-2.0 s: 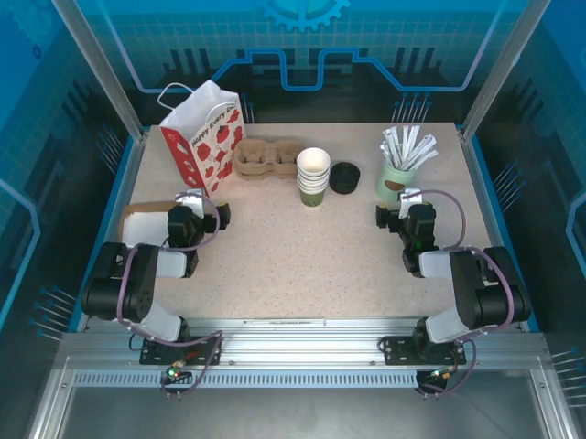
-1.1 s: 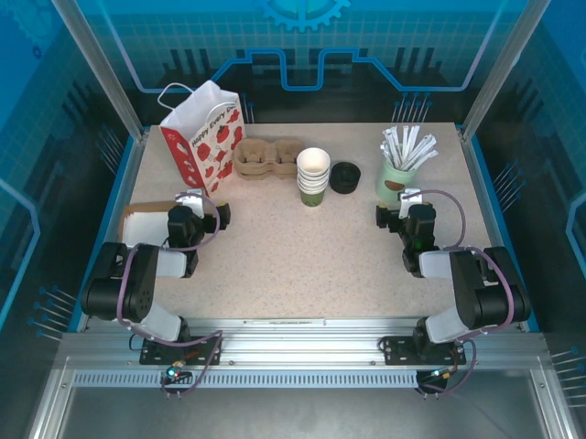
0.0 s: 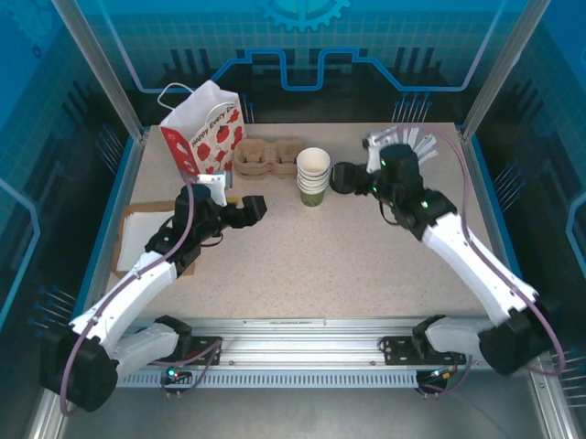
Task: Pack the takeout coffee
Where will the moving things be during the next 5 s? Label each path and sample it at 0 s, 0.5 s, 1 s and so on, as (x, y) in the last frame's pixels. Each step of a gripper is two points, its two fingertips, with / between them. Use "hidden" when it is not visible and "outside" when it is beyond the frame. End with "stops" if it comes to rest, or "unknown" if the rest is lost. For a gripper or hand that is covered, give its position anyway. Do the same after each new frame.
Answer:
green paper cup: (313, 168) (313, 168) (312, 168) (315, 165) (320, 159) (324, 153) (305, 232) (299, 249) stops
robot's left gripper: (238, 200)/(264, 199) (268, 181)/(292, 181) (272, 182)/(297, 181) (272, 182)/(297, 182) (271, 182)/(295, 182) (246, 187)/(272, 188) (234, 208)/(260, 207) (234, 210)/(260, 209) (236, 211)/(262, 210) (253, 210)/(277, 211) (256, 209)/(281, 210)
robot's right gripper: (340, 168)/(368, 165) (323, 157)/(337, 155) (324, 157)/(328, 156) (325, 156)/(327, 156) (326, 144)/(327, 144) (343, 140)/(345, 140) (314, 231)/(316, 230) (309, 235)/(311, 234) (308, 232)/(325, 224) (347, 191)/(368, 188) (343, 173)/(360, 171)

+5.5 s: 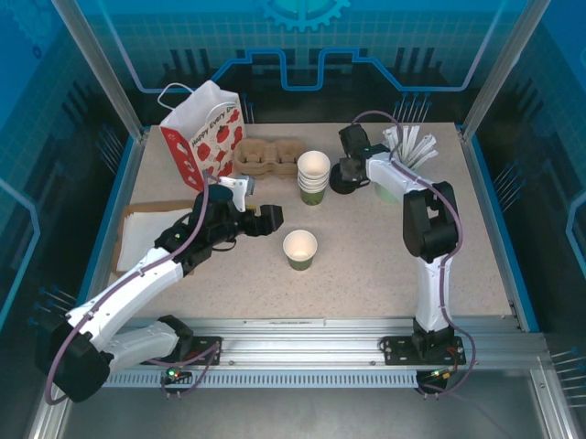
black plastic lid: (344, 176) (344, 176) (344, 176) (344, 175) (344, 169) (347, 144) (318, 151) (295, 151) (288, 149) stops
robot's left gripper: (257, 209)/(281, 211) (257, 209)/(282, 211) (257, 209)/(282, 211) (257, 209)/(281, 211) (256, 209)/(281, 211) (255, 204)/(279, 205) (257, 178)/(274, 175) (277, 161)/(284, 153) (279, 153)/(283, 144) (281, 151)/(284, 142) (282, 148)/(283, 141)
robot's right gripper: (350, 172)/(363, 171) (356, 171)/(362, 170) (356, 171)/(362, 171) (355, 171)/(360, 171) (357, 169)/(360, 169) (362, 143)/(366, 143) (333, 153)/(335, 154) (302, 150)/(303, 151) (293, 150)/(294, 152) (289, 152)/(289, 153) (287, 152)/(288, 153)

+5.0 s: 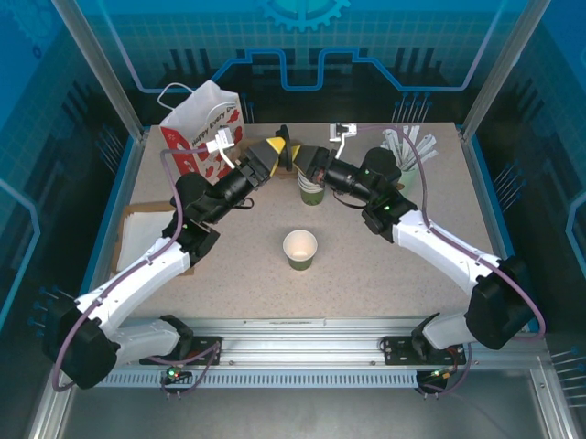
black plastic lid: (285, 147) (284, 156) (284, 204) (294, 244) (299, 243) stops
robot's left gripper: (282, 149)/(283, 141) (280, 148)/(282, 141) (272, 198)/(287, 196) (282, 236)/(302, 244) (289, 233)/(309, 243) (290, 235)/(310, 246) (292, 236)/(312, 247) stops
robot's right gripper: (287, 152)/(288, 153) (286, 149)/(288, 152) (335, 180)/(350, 180) (348, 222)/(372, 218) (349, 223)/(373, 219) (349, 223)/(373, 219) (349, 225)/(374, 220) stops

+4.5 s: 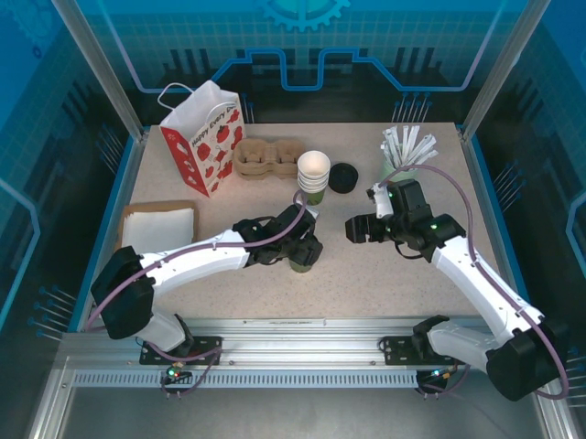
robot's left gripper: (293, 238)/(314, 249) (293, 237)/(315, 248) (294, 238)/(315, 249) (294, 240)/(314, 250) (294, 240)/(314, 250) (292, 239)/(315, 251) (293, 232)/(321, 246) (265, 241)/(292, 244) (273, 245)/(294, 246) (275, 245)/(294, 245) (278, 245)/(294, 245)
robot's right gripper: (349, 227)/(373, 223) (349, 228)/(373, 224) (348, 228)/(372, 224) (348, 228)/(372, 224) (345, 230)/(369, 226) (345, 229)/(370, 224) (346, 227)/(370, 222) (322, 244)/(342, 239) (314, 247)/(330, 244) stops

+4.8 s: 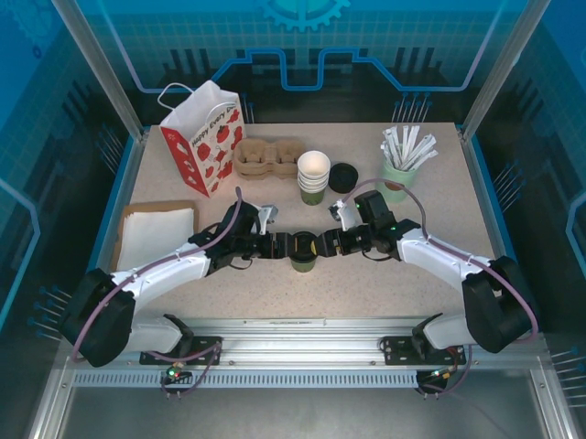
green paper cup: (303, 252) (304, 252) (304, 252) (304, 252) (304, 252) (304, 252) (304, 252) (304, 252) (306, 252) (321, 254) (330, 255)
black plastic lid: (303, 247) (304, 247) (304, 247) (304, 246) (304, 246) (304, 246) (304, 246) (304, 246) (306, 246) (322, 249) (331, 249)
robot's left gripper: (277, 245)/(294, 245) (280, 246)/(294, 245) (279, 245)/(295, 244) (277, 236)/(298, 234) (264, 211)/(290, 214) (257, 201)/(286, 206) (243, 219)/(268, 216) (274, 249)/(293, 241) (291, 252)/(304, 246) (308, 254)/(320, 248) (321, 248)/(337, 244)
robot's right gripper: (314, 247)/(326, 245) (315, 248)/(326, 245) (315, 246)/(328, 243) (315, 234)/(331, 232) (330, 205)/(356, 189) (314, 213)/(338, 197) (314, 245)/(336, 240) (317, 241)/(339, 236) (318, 240)/(341, 235) (323, 238)/(346, 233) (338, 228)/(363, 224)

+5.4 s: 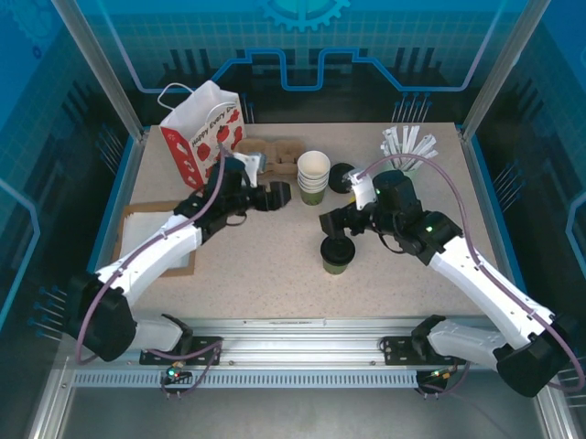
brown cardboard cup carrier: (270, 155) (270, 155) (270, 155) (270, 155) (270, 155) (270, 155) (270, 155) (269, 153) (266, 146) (264, 142) (266, 148)
robot's left gripper: (267, 189)/(289, 190) (240, 163)/(262, 167) (251, 155)/(272, 157) (259, 155)/(281, 156) (263, 155)/(278, 155) (263, 154)/(278, 155) (263, 155)/(277, 156) (263, 155)/(276, 155) (261, 147)/(274, 148) (252, 129)/(266, 130) (239, 180)/(255, 181)
robot's right gripper: (323, 215)/(350, 201) (319, 205)/(347, 192) (318, 207)/(347, 194) (319, 210)/(347, 197) (320, 212)/(347, 199) (320, 214)/(348, 201) (320, 215)/(348, 202) (320, 216)/(348, 203) (319, 217)/(347, 203) (319, 218)/(347, 204) (341, 208)/(372, 192)

